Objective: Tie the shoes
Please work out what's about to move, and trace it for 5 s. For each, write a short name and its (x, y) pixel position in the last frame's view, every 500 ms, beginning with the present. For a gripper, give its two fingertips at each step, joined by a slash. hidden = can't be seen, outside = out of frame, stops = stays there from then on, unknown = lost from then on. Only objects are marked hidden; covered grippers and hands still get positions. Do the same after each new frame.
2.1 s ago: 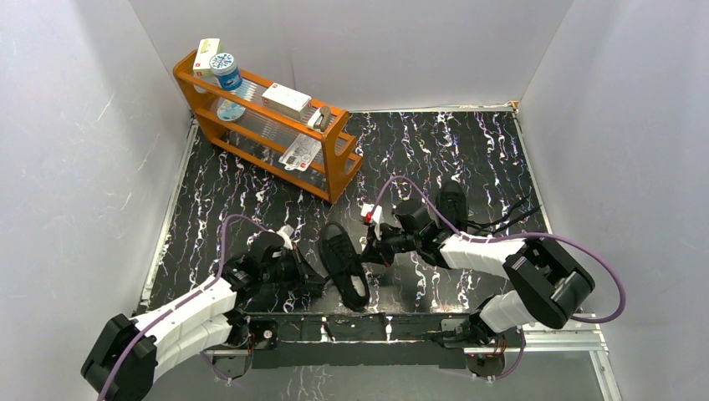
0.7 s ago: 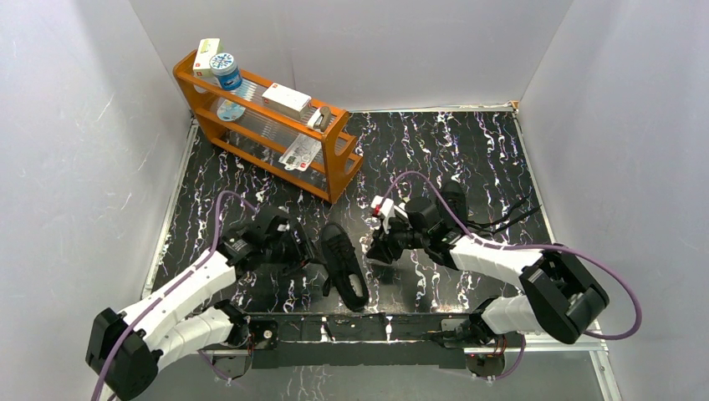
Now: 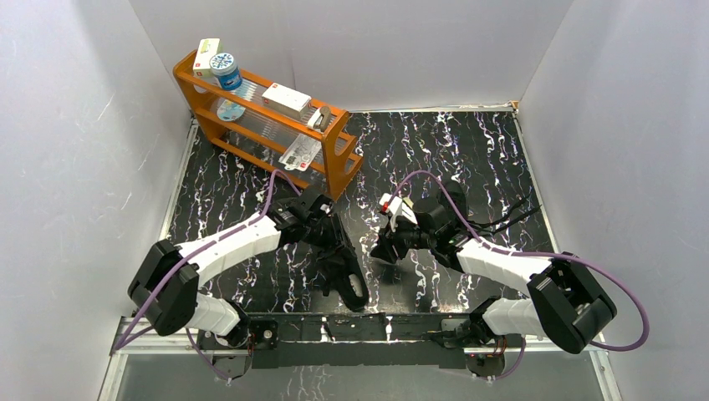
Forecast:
robot's left gripper: (346, 262)/(355, 258) (350, 270)/(356, 267) (352, 272)/(352, 272) (341, 293)/(341, 293) (341, 291)/(345, 290) (324, 284)/(341, 278) (331, 257)/(341, 254) (335, 264)/(343, 263) (333, 265)/(341, 265) (339, 263)/(339, 263) (339, 261)/(342, 261)
robot's right gripper: (371, 253)/(377, 241) (370, 253)/(377, 242) (365, 257)/(371, 242) (350, 255)/(353, 240) (348, 252)/(351, 241) (349, 258)/(355, 250) (345, 275)/(352, 267) (348, 271)/(350, 269) (348, 268)/(348, 268) (348, 267)/(348, 267) (344, 262)/(344, 262)

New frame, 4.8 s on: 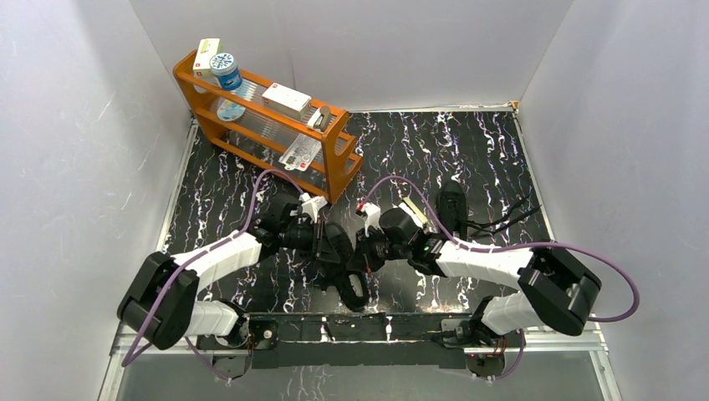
robot's right gripper: (347, 265)/(347, 265) (344, 262)/(344, 262) (344, 261)/(344, 261) (344, 261)/(348, 259) (347, 259)/(352, 253) (344, 257)/(344, 257) (342, 261)/(344, 258) (353, 248)/(357, 243) (353, 253)/(355, 251) stops

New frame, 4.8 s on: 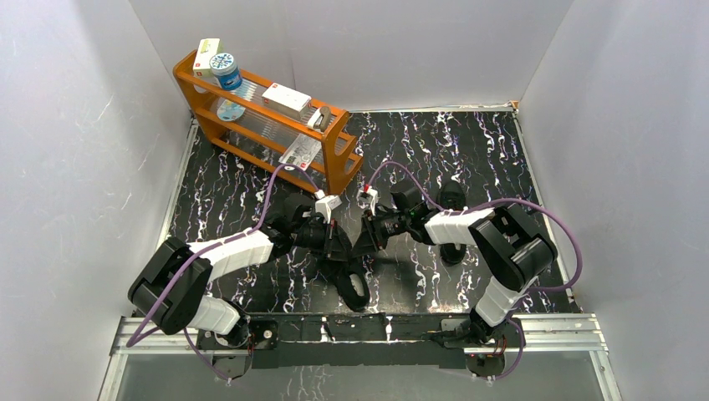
robot's left gripper: (350, 259)/(350, 259) (339, 259)/(351, 261) (319, 274)/(334, 267) (320, 281)/(332, 271) (324, 277)/(335, 269) (321, 273)/(334, 262) (330, 261)/(341, 254) (324, 223)/(340, 207) (331, 273)/(346, 267) (337, 273)/(349, 270) (324, 270)/(344, 261)

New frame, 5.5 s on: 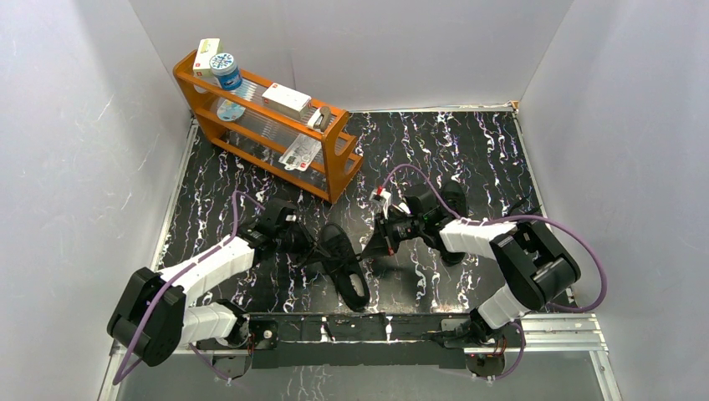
robot's left gripper: (329, 257)/(329, 257) (322, 276)/(322, 276) (311, 268)/(322, 260) (323, 257)/(335, 251) (336, 266)/(346, 261) (341, 267)/(343, 266) (342, 274)/(342, 274) (334, 293)/(334, 293) (324, 300)/(333, 295) (312, 287)/(322, 276) (315, 288)/(325, 282)

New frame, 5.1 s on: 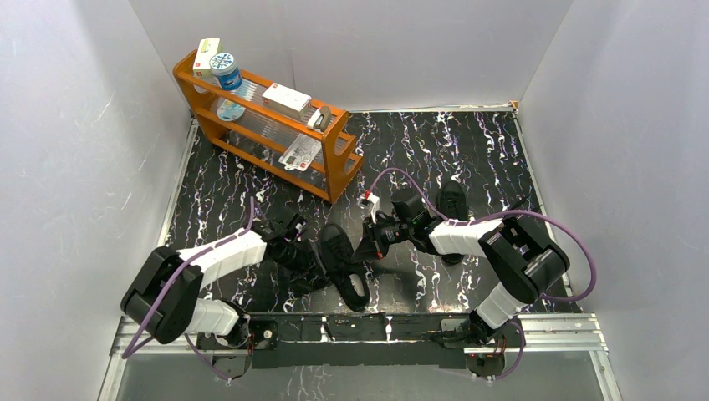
robot's left gripper: (314, 288)/(325, 281) (317, 288)/(317, 288) (308, 293)/(308, 293) (303, 279)/(319, 271) (335, 265)/(347, 261) (341, 270)/(341, 270) (341, 289)/(341, 289) (342, 288)/(342, 288) (342, 288)/(342, 288) (341, 288)/(344, 287) (319, 286)/(331, 275)
robot's right gripper: (351, 259)/(351, 259) (357, 257)/(357, 257) (366, 251)/(366, 251) (364, 254)/(370, 248) (364, 250)/(369, 244) (362, 251)/(367, 246) (352, 247)/(355, 243) (343, 255)/(345, 251) (340, 258)/(344, 254) (342, 256)/(342, 256) (346, 250)/(346, 250)

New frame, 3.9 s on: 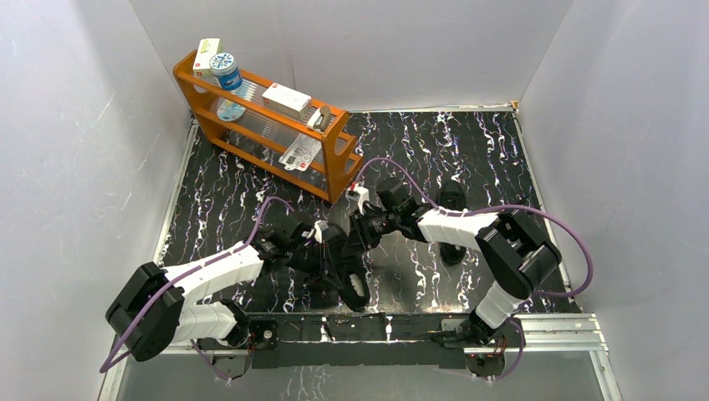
robot's left gripper: (342, 288)/(342, 288) (342, 288)/(343, 287) (328, 289)/(342, 283) (316, 290)/(328, 277) (317, 288)/(329, 274) (324, 274)/(335, 261) (317, 271)/(325, 254) (330, 270)/(340, 261) (340, 284)/(343, 282) (342, 294)/(342, 294) (332, 310)/(332, 310)
robot's right gripper: (342, 254)/(345, 251) (340, 258)/(342, 256) (342, 253)/(342, 253) (350, 252)/(350, 252) (356, 250)/(356, 250) stops

